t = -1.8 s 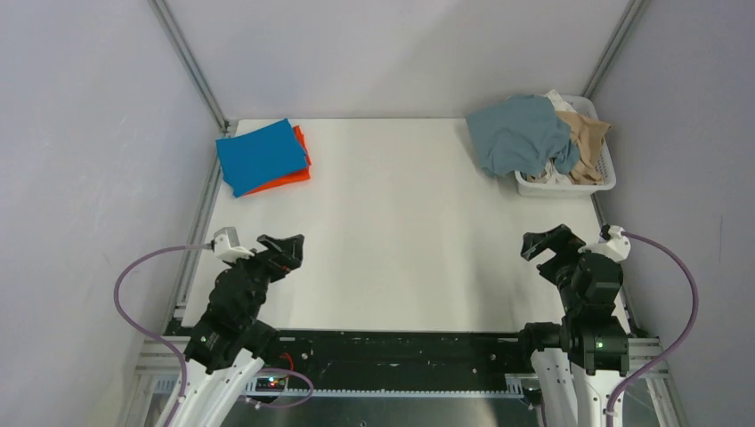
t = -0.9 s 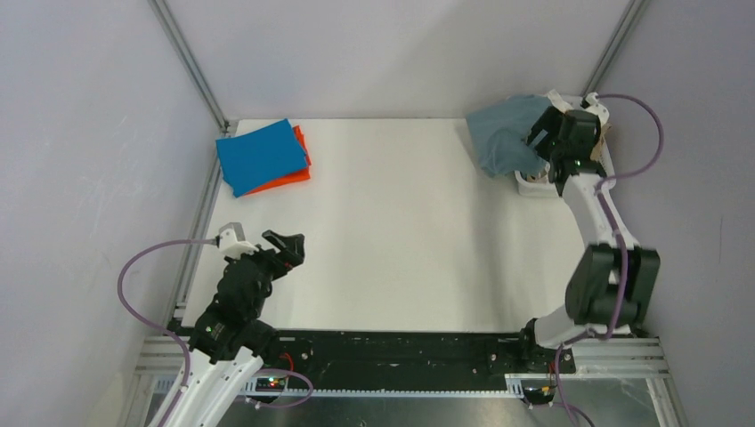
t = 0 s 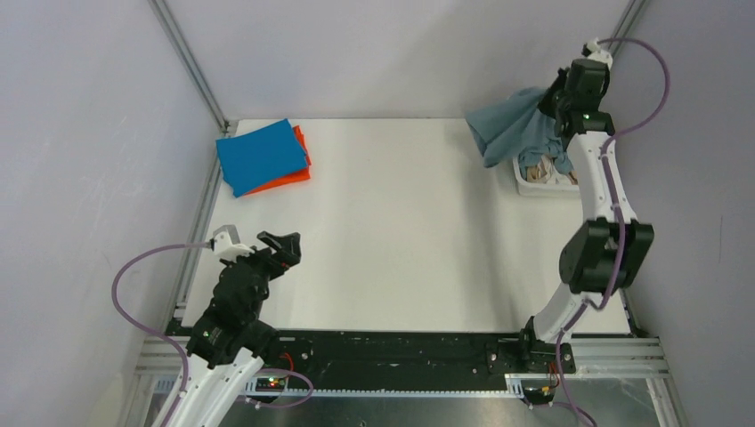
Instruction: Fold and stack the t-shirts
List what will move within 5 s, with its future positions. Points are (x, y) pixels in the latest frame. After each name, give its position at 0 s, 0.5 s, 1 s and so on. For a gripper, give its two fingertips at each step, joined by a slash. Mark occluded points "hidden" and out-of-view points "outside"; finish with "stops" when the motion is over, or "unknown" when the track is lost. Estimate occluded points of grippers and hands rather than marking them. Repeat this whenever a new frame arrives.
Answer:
grey-blue t-shirt: (524, 129) (467, 157) (408, 179) (401, 211) (414, 225) (416, 224) (417, 224) (417, 225) (406, 225) (388, 212) (394, 216)
robot's left gripper: (270, 247)/(296, 233) (268, 242)/(292, 229) (262, 241)/(285, 229) (275, 247)/(300, 232) (311, 254)/(336, 242) (339, 261)/(364, 253) (365, 248)/(365, 248) (359, 247)/(359, 247) (356, 244)/(356, 244) (302, 204)/(302, 204) (197, 191)/(197, 191)
robot's right gripper: (543, 97)/(543, 97) (465, 38)/(465, 38) (413, 57)/(413, 57) (438, 175)/(438, 175) (447, 205)/(479, 209) (454, 239)/(488, 241) (428, 249)/(460, 235) (386, 223)/(406, 202) (409, 210)/(409, 210) (473, 141)/(473, 141) (570, 136)/(570, 136)

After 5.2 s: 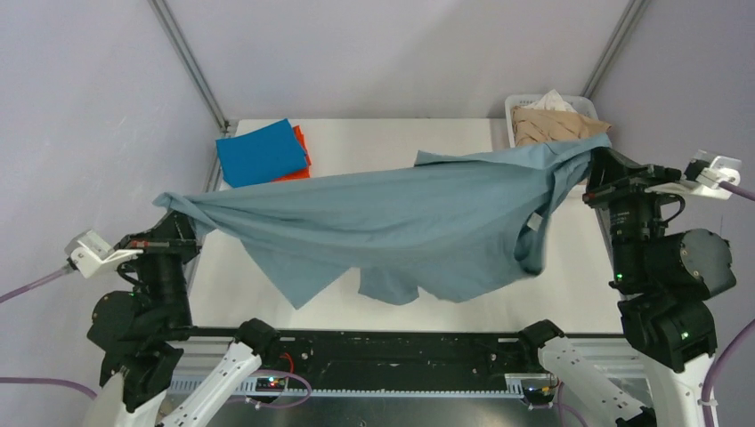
grey-blue t-shirt: (399, 221) (395, 207) (426, 227) (420, 227) stops
robot's left gripper: (179, 201)/(179, 201) (175, 213)/(175, 213) (261, 201)/(263, 200) (266, 239)/(296, 223) (248, 226)/(275, 203) (254, 244)/(281, 222) (256, 245)/(282, 224) (258, 245)/(284, 223) (263, 237)/(289, 217) (263, 234)/(288, 213) (277, 224)/(301, 205)
robot's right gripper: (599, 140)/(599, 140) (593, 146)/(593, 146) (536, 122)/(536, 122) (472, 146)/(497, 148) (451, 166)/(487, 166) (381, 288)/(408, 270) (400, 294)/(427, 279) (428, 279)/(445, 274) (434, 273)/(445, 270) (442, 267)/(442, 267) (473, 264)/(473, 264)

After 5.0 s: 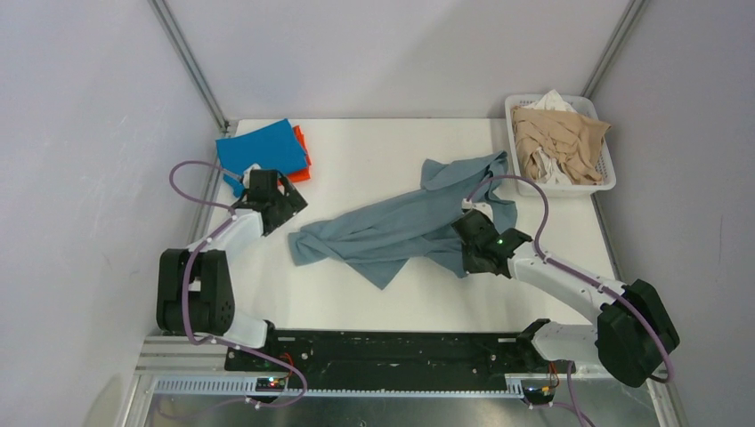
grey-blue t-shirt: (420, 223) (421, 224) (421, 224) (419, 223) (380, 217) (383, 218) (381, 257) (393, 261) (401, 258) stops
robot's left gripper: (277, 223)/(301, 205) (288, 244)/(303, 232) (302, 242)/(303, 241) (291, 225)/(291, 225) (258, 174)/(258, 174) (157, 173)/(157, 173) (152, 152)/(152, 152) (260, 133)/(260, 133) (294, 165)/(294, 165) (280, 159)/(306, 145) (296, 165)/(325, 152)
robot's right gripper: (473, 264)/(473, 264) (476, 265)/(476, 265) (476, 265)/(476, 265) (479, 258)/(479, 258) (499, 182)/(499, 182) (563, 146)/(563, 146) (578, 127)/(578, 127) (483, 134)/(483, 134) (458, 159)/(458, 159) (439, 134)/(463, 128) (452, 153)/(483, 153)

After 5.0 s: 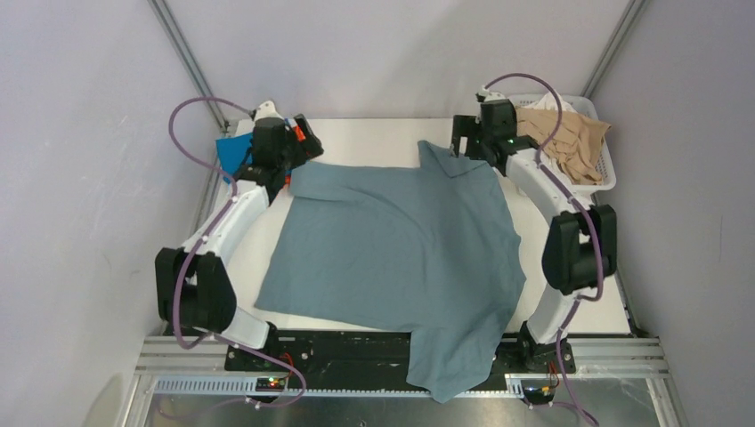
robot's left gripper: (290, 156)/(319, 143) (311, 235)/(339, 224) (298, 256)/(326, 243) (292, 262)/(320, 248) (288, 266)/(316, 252) (278, 271)/(307, 256) (275, 273)/(304, 258) (276, 271)/(306, 256) (276, 242)/(305, 225) (284, 275)/(310, 256) (290, 266)/(316, 248)
robot's right gripper: (451, 150)/(483, 151) (433, 181)/(458, 166) (448, 173)/(471, 157) (446, 174)/(468, 156) (451, 154)/(468, 140) (449, 156)/(449, 156) (460, 132)/(460, 132) (462, 120)/(484, 104) (459, 150)/(494, 151) (453, 258)/(486, 261) (468, 251)/(499, 261)

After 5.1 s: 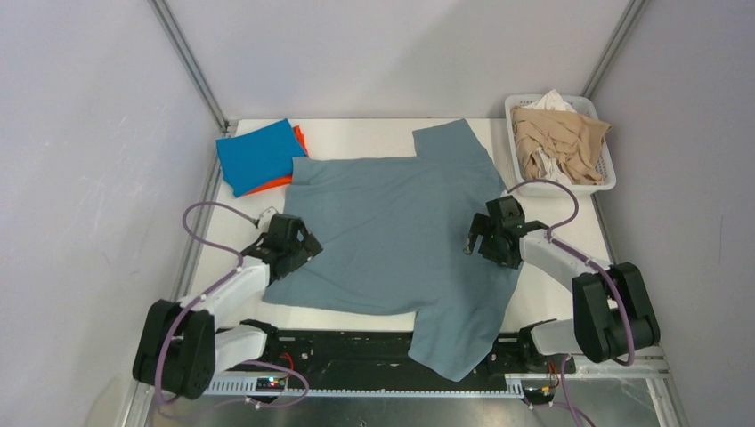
grey-blue t-shirt: (405, 244) (409, 223) (409, 223) (409, 223) (409, 223) (410, 223) (410, 223) (410, 223) (407, 227) (406, 233) (404, 225)
robot's left gripper: (290, 267)/(316, 248) (289, 249)/(314, 230) (272, 259)/(296, 237) (268, 293)/(289, 271) (281, 275)/(283, 274) (284, 271)/(284, 271) (288, 271)/(288, 271) (287, 271)/(287, 271) (277, 279)/(277, 279) (269, 285)/(269, 285) (269, 283)/(269, 283)
robot's right gripper: (468, 251)/(499, 262) (463, 212)/(492, 222) (455, 213)/(489, 218) (477, 222)/(509, 235) (476, 223)/(507, 236) (451, 271)/(483, 270) (460, 338)/(484, 331) (466, 331)/(466, 331) (474, 342)/(474, 342) (484, 354)/(484, 354) (484, 298)/(484, 298)

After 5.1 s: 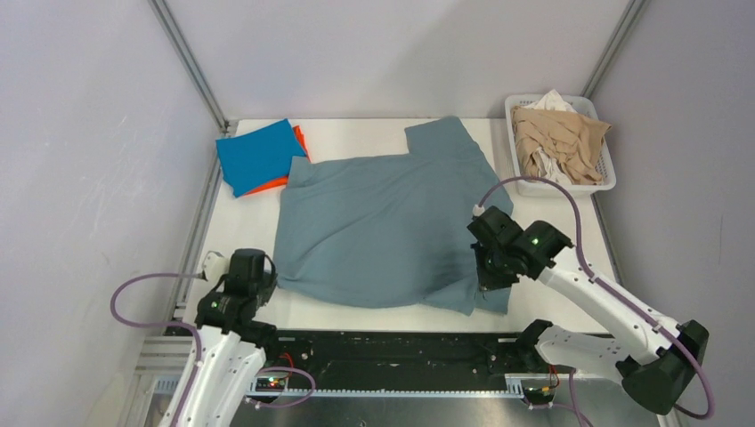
grey-blue t-shirt: (403, 224) (404, 215) (405, 209) (405, 206) (405, 206) (405, 206) (405, 205) (404, 205) (403, 208) (403, 222) (407, 237)
robot's left gripper: (270, 280)/(270, 280) (273, 263)/(273, 263) (277, 248)/(277, 248) (266, 250)/(280, 236) (262, 233)/(288, 209) (284, 257)/(311, 239) (279, 258)/(306, 240) (277, 257)/(304, 240) (275, 261)/(302, 243) (271, 277)/(296, 256) (274, 294)/(296, 269)
robot's right gripper: (484, 287)/(484, 287) (484, 245)/(484, 245) (483, 215)/(483, 215) (471, 193)/(472, 192) (459, 208)/(492, 211) (427, 224)/(455, 231) (405, 177)/(430, 185) (422, 190)/(449, 198) (454, 230)/(480, 244) (469, 246)/(493, 262) (478, 271)/(502, 290)

